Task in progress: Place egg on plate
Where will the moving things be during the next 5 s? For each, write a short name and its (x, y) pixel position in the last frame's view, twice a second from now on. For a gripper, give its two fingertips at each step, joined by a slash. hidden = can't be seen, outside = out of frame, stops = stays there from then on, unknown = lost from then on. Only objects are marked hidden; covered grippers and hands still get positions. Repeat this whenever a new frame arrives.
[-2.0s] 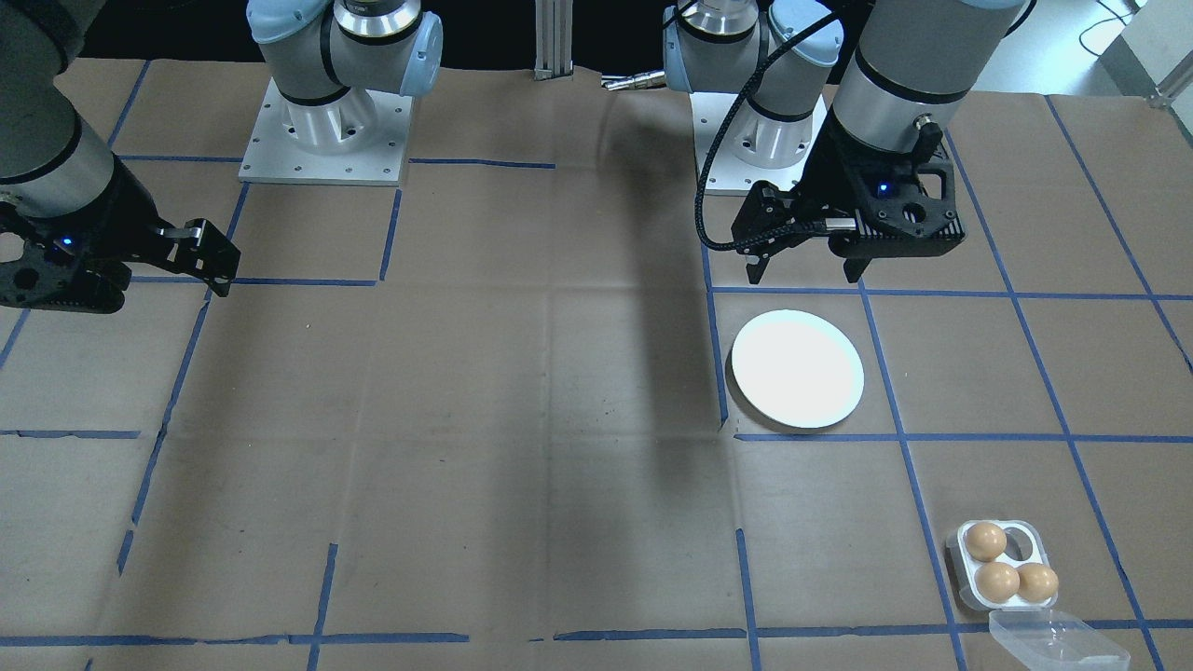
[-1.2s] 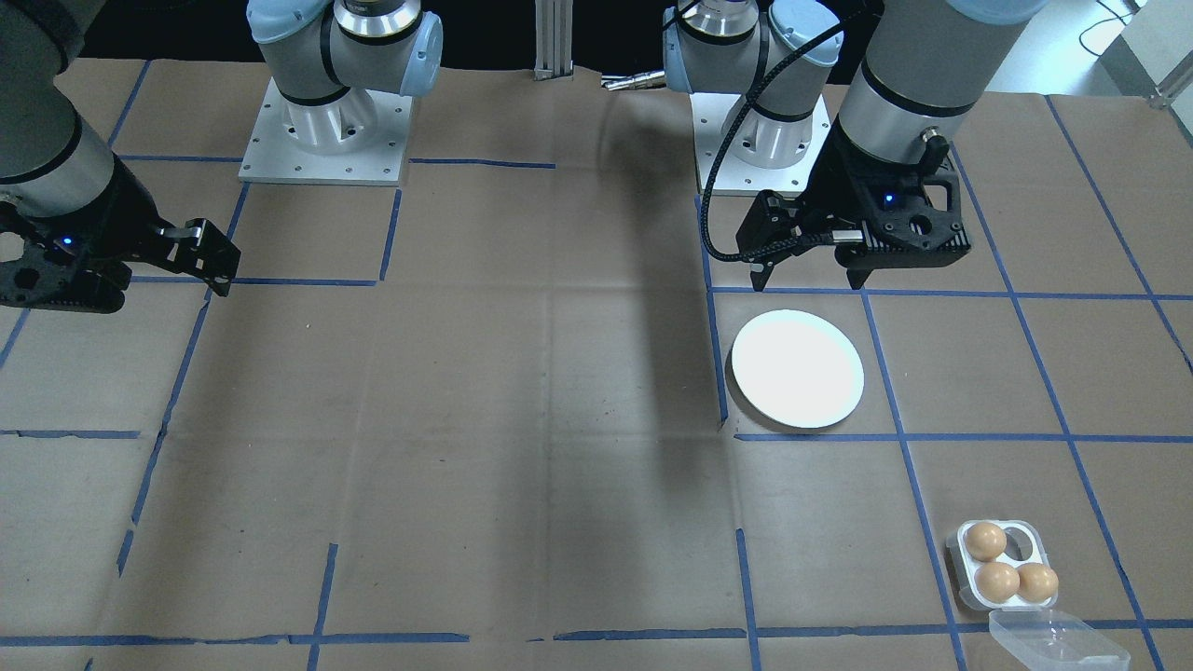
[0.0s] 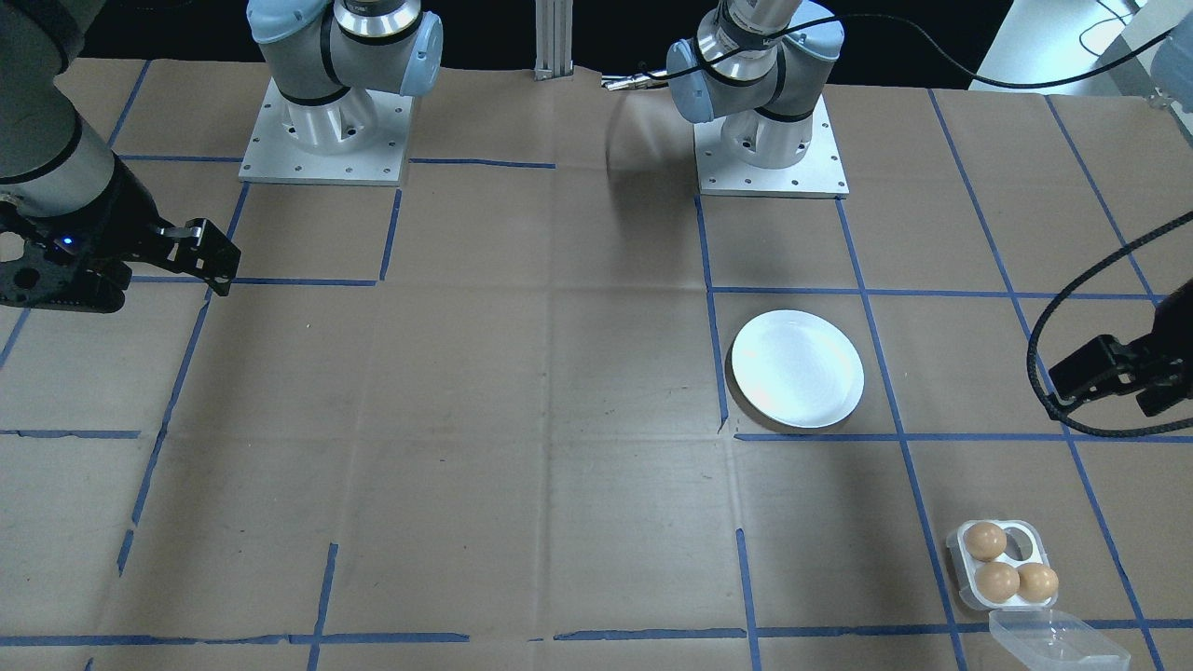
brown egg: (986, 541) (986, 541) (986, 541) (986, 541) (986, 541) (988, 542) (990, 544) (993, 546) (1009, 536) (1023, 519) (943, 433)
robot's left gripper: (1141, 408)/(1053, 411) (1133, 475)/(1049, 473) (1078, 520)/(1003, 518) (1032, 533)/(962, 532) (1025, 537)/(957, 536) (1018, 543)/(963, 541) (1004, 543)/(970, 542) (998, 544)/(980, 543) (996, 542)/(996, 542) (1032, 497)/(1032, 497) (982, 421)/(982, 421)

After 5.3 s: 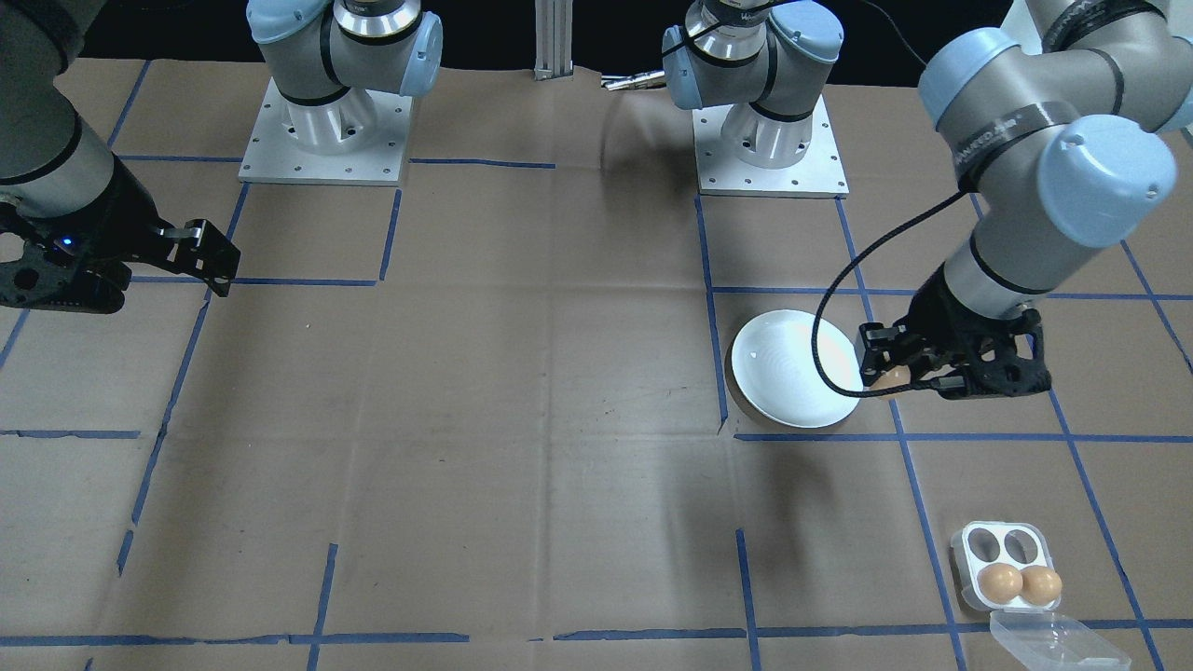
brown egg: (889, 375) (825, 372) (806, 377) (786, 382) (769, 380) (757, 356) (751, 346) stops
robot's left gripper: (891, 383)/(891, 383) (820, 374)/(820, 374) (834, 370)/(772, 372) (842, 368)/(778, 371) (880, 356)/(810, 360) (983, 399)/(906, 404) (1112, 484)/(1028, 479) (1157, 540)/(1067, 508) (1136, 565)/(1059, 506) (1093, 588)/(1033, 521) (1077, 603)/(1022, 536)

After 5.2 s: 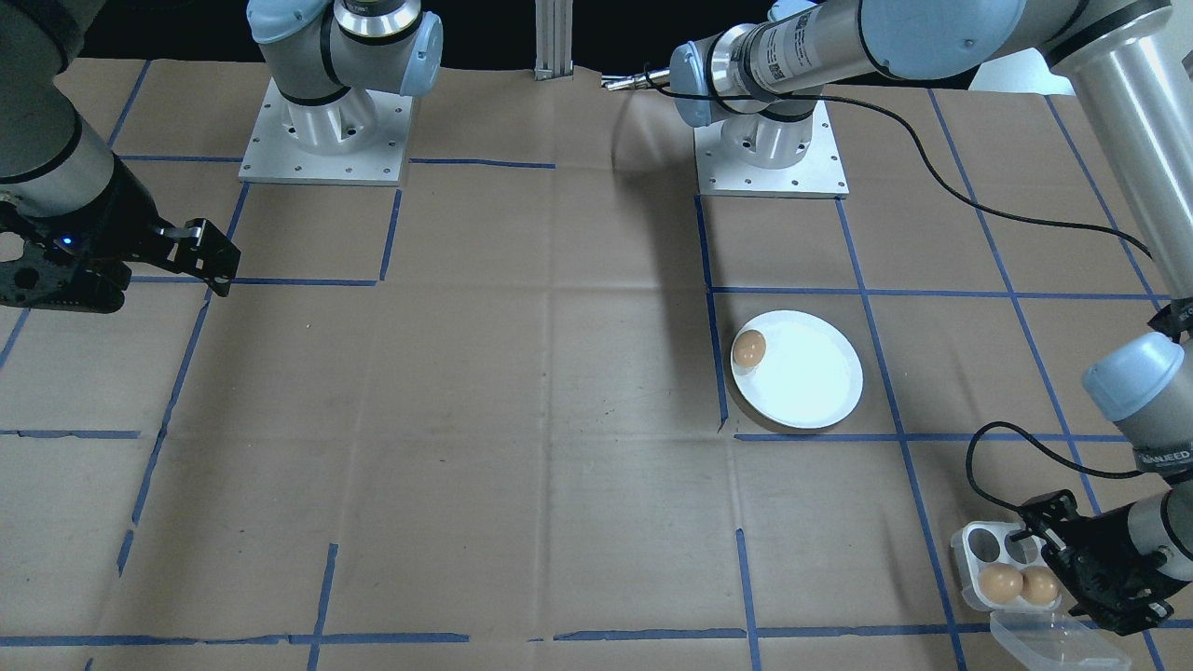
brown egg: (1040, 583) (1039, 583) (1038, 583) (1036, 583) (1041, 579) (1066, 561) (1091, 543) (983, 440) (884, 356) (848, 366) (813, 375)
robot's left gripper: (1074, 607)/(1020, 540) (1066, 610)/(1016, 545) (1055, 608)/(1014, 554) (1046, 601)/(1018, 564) (1046, 598)/(1024, 571) (1076, 592)/(1052, 565) (1100, 536)/(1074, 510) (997, 425)/(969, 407) (886, 353)/(859, 345) (834, 362)/(807, 359) (841, 361)/(779, 357)

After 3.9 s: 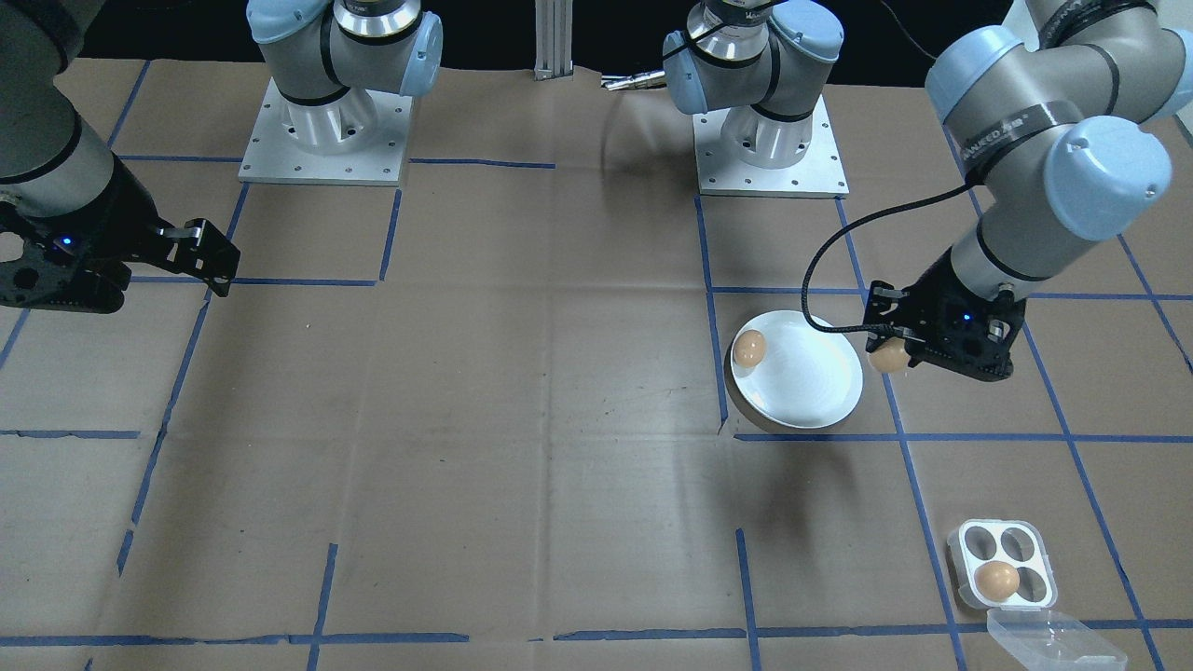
brown egg: (891, 354) (856, 364) (820, 373) (788, 383) (787, 392) (785, 402) stops
robot's left gripper: (905, 361)/(878, 351) (839, 360)/(815, 358) (841, 361)/(779, 356) (854, 363)/(789, 359) (906, 363)/(833, 361) (993, 430)/(915, 432) (1095, 554)/(1013, 561) (1085, 588)/(1008, 590) (1041, 579)/(970, 580) (1056, 572)/(986, 573) (1043, 574)/(985, 575)

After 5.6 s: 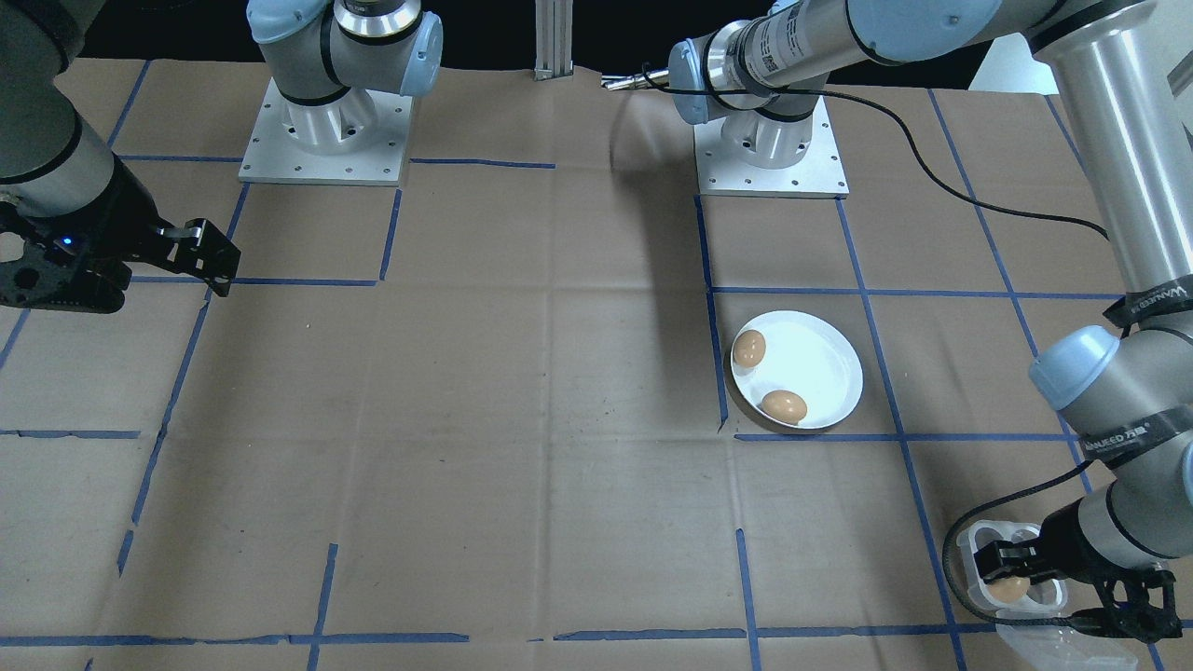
brown egg: (1008, 583) (1030, 561) (1052, 538) (1002, 467) (920, 373) (864, 321) (852, 336) (839, 352) (835, 363) (840, 368) (845, 374)
robot's left gripper: (1022, 579)/(991, 579) (1021, 578)/(1003, 578) (1054, 549)/(1034, 549) (1050, 451)/(1030, 453) (928, 345)/(911, 347) (859, 327)/(843, 329) (842, 352)/(808, 357) (858, 353)/(798, 361) (892, 346)/(827, 355) (936, 291)/(862, 302) (920, 264)/(839, 278)

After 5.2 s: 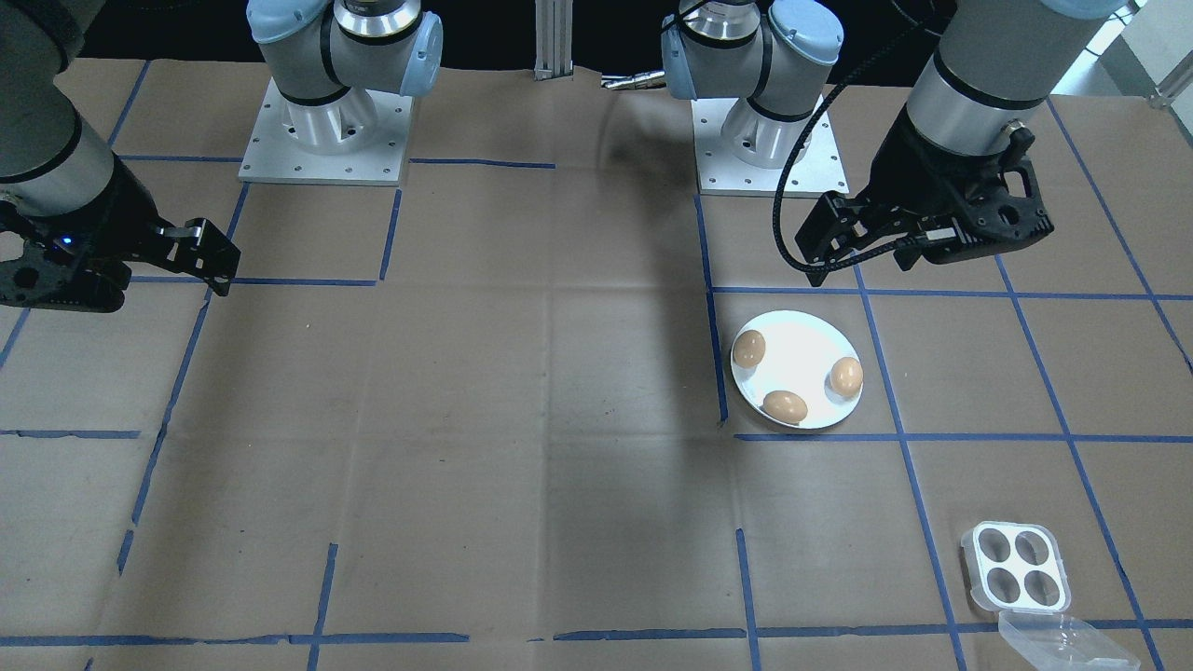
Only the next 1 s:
robot's left gripper: (900, 263)/(817, 278) (860, 247)/(775, 263) (837, 258)/(753, 275)

